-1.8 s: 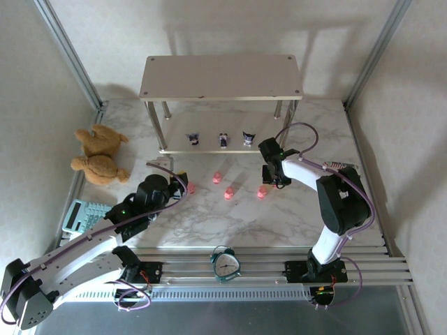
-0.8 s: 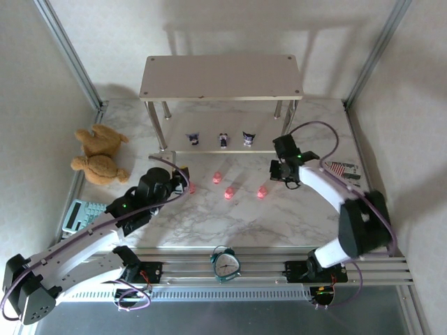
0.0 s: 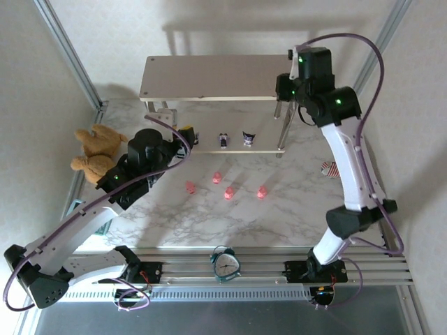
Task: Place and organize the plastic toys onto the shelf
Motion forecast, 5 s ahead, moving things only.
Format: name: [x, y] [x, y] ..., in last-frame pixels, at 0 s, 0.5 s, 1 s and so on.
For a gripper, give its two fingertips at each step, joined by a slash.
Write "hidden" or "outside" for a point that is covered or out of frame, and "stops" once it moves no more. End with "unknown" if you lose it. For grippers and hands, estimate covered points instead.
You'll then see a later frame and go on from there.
robot's left gripper: [176, 125]/[190, 126] [173, 124]/[186, 126] [172, 125]/[185, 126] [170, 126]/[183, 127] [167, 126]/[181, 127] [166, 127]/[180, 128] [171, 156]/[184, 158] [170, 164]/[183, 165] [170, 164]/[182, 166] [167, 166]/[180, 166] [166, 165]/[179, 166]
robot's right gripper: [282, 82]/[286, 83] [277, 80]/[281, 80] [275, 82]/[281, 82] [273, 80]/[282, 80] [269, 79]/[282, 80] [266, 80]/[288, 82] [289, 140]/[312, 141] [266, 200]/[286, 201] [256, 195]/[272, 197] [255, 192]/[266, 194] [259, 191]/[263, 191]

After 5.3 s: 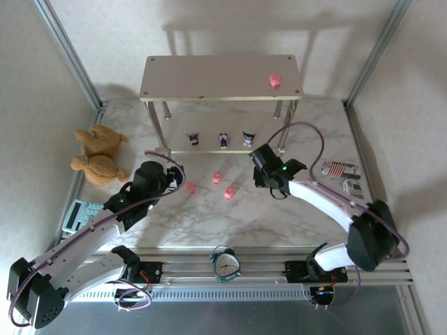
pink toy pig: hidden [269, 91] hidden hidden hidden hidden hidden hidden [245, 81] stops
robot's left gripper: [166, 165]/[179, 166] [172, 145]/[185, 146] [174, 141]/[188, 142] [173, 141]/[187, 142] [173, 141]/[186, 142] [171, 142]/[185, 143] [170, 142]/[185, 143] [177, 162]/[191, 163] [205, 192]/[217, 197] [220, 187]/[232, 191] [223, 185]/[235, 190]
robot's right gripper: [263, 177]/[267, 177] [266, 94]/[272, 93] [252, 76]/[258, 75] [247, 81]/[252, 80] [244, 82]/[250, 81] [240, 83]/[250, 82] [235, 83]/[255, 81] [232, 78]/[257, 73] [261, 147]/[285, 142] [269, 161]/[293, 158] [274, 162]/[299, 159]

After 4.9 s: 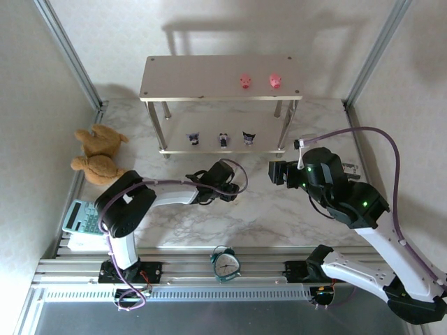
pink toy pig: hidden hidden [228, 194] [230, 168] [214, 112] [211, 85] [215, 83] stops
robot's left gripper: [223, 185]/[235, 190] [229, 186]/[233, 188] [231, 185]/[232, 185] [233, 159]/[234, 159] [208, 87]/[209, 87] [216, 72]/[216, 72] [218, 73]/[219, 73] [219, 71]/[220, 71] [219, 68]/[224, 69] [217, 66]/[225, 68] [216, 61]/[224, 64]
robot's right gripper: [274, 162]/[299, 159] [275, 162]/[301, 159] [279, 161]/[305, 159] [278, 161]/[303, 158] [271, 158]/[296, 155] [260, 154]/[285, 151] [254, 153]/[279, 150] stops

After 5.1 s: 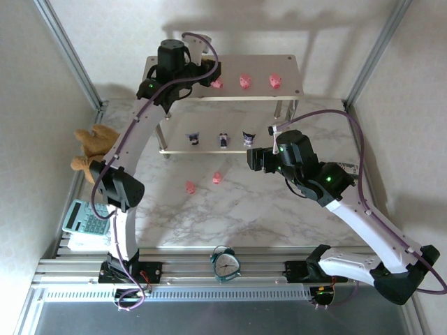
robot's left gripper: [214, 63]/[221, 65] [197, 62]/[198, 62] [204, 77]/[205, 77] [207, 75]/[207, 75] [208, 76]/[210, 76] [207, 73]/[214, 74] [194, 67]/[206, 69] [179, 139]/[192, 142] [179, 179]/[193, 179] [182, 183]/[194, 180] [191, 183]/[193, 183]
robot's right gripper: [252, 151]/[276, 147] [253, 151]/[277, 147] [256, 150]/[280, 147] [256, 151]/[280, 148] [258, 151]/[282, 147] [258, 152]/[282, 148] [259, 152]/[283, 148] [259, 156]/[284, 152] [254, 164]/[279, 161] stops

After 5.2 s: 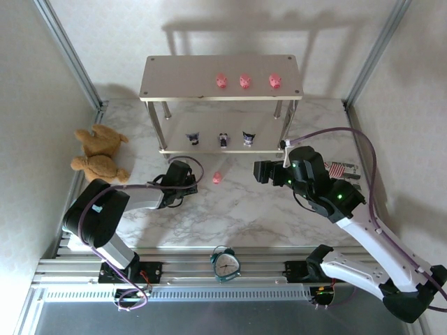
pink toy pig: hidden [185, 121] [176, 98] [166, 75] hidden hidden hidden hidden hidden hidden [162, 79]
robot's left gripper: [192, 183]/[193, 183] [191, 135]/[192, 135] [180, 85]/[181, 85] [167, 72]/[168, 72] [167, 75]/[168, 75] [165, 76]/[166, 76] [162, 75]/[168, 75] [159, 75]/[171, 75] [157, 74]/[172, 74] [151, 75]/[168, 76] [199, 179]/[211, 183]
robot's right gripper: [258, 164]/[282, 162] [256, 163]/[280, 161] [253, 157]/[278, 155] [252, 157]/[277, 155] [251, 156]/[276, 154] [250, 157]/[275, 154] [249, 157]/[273, 155] [248, 156]/[273, 153] [248, 155]/[273, 153] [251, 154]/[276, 152] [263, 159]/[289, 158]

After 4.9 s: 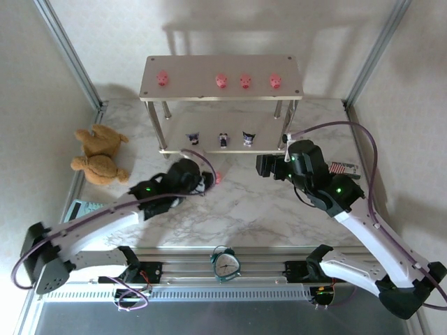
robot's left gripper: [196, 169]/[209, 172] [206, 179]/[218, 181] [213, 175]/[225, 177] [216, 173]/[223, 174] [218, 173]/[221, 174] [216, 161]/[218, 161] [187, 88]/[189, 89] [184, 67]/[186, 67] [190, 72]/[191, 72] [191, 72]/[192, 72] [189, 71]/[195, 70]

